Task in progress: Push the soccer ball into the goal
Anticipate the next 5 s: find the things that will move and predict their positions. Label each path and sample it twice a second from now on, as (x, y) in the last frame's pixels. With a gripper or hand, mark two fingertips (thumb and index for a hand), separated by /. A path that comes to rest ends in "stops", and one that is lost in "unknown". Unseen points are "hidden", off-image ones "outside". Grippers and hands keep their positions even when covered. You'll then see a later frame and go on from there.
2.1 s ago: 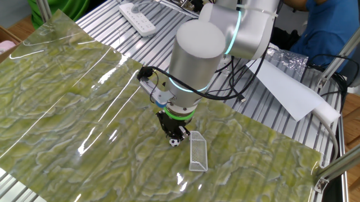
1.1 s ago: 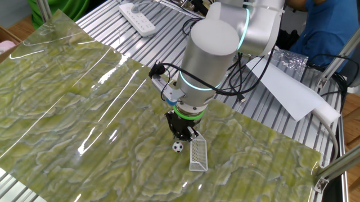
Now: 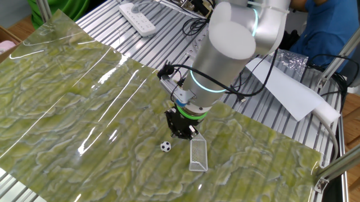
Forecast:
small black and white soccer ball: (165, 146) (166, 146) (166, 146) (167, 146) (170, 149) (172, 150) (175, 152) (178, 154) (181, 155) stops
gripper: (173, 136)/(173, 136) (163, 136)/(163, 136) (158, 142)/(158, 142) (159, 142)/(159, 142) (163, 145)/(163, 145) (170, 146)/(170, 146) (171, 147)/(171, 147) (175, 147)/(175, 147) (179, 149)/(179, 149) stops

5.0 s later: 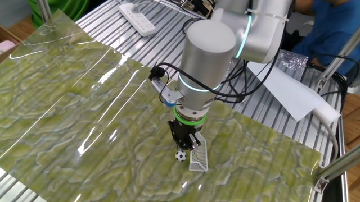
small black and white soccer ball: (181, 156) (181, 156) (181, 156) (181, 156) (181, 156) (181, 156) (181, 156) (184, 154) (186, 151) stops
human hand on the left: outside (297, 20)/(291, 22) (311, 15)/(303, 15) (322, 11)/(313, 9) (323, 11)/(315, 9) stops
human hand on the right: outside (304, 16)/(297, 19) (314, 11)/(308, 15) (322, 7)/(318, 11) stops
gripper: (180, 149)/(180, 149) (174, 147)/(174, 147) (162, 149)/(162, 149) (159, 149)/(159, 149) (163, 150)/(163, 150) (172, 154)/(172, 154) (172, 154)/(172, 154) (177, 156)/(177, 156) (178, 157)/(178, 157) (178, 156)/(178, 156) (175, 154)/(175, 154)

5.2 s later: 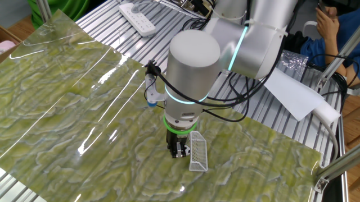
gripper: (173, 154)/(173, 154) (175, 149)/(175, 149) (175, 151)/(175, 151) (175, 150)/(175, 150) (177, 149)/(177, 149) (182, 151)/(182, 151) (185, 150)/(185, 150) stops

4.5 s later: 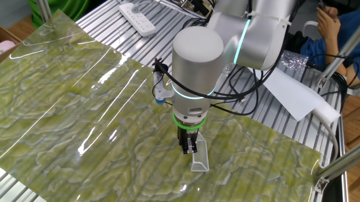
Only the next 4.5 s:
gripper: (185, 150)/(185, 150) (185, 150)/(185, 150) (180, 144)/(180, 144) (176, 139)/(176, 139) (170, 135)/(170, 135) (168, 122)/(168, 122) (166, 107)/(166, 107) (166, 103)/(166, 103) (170, 101)/(170, 101) (169, 102)/(169, 102)

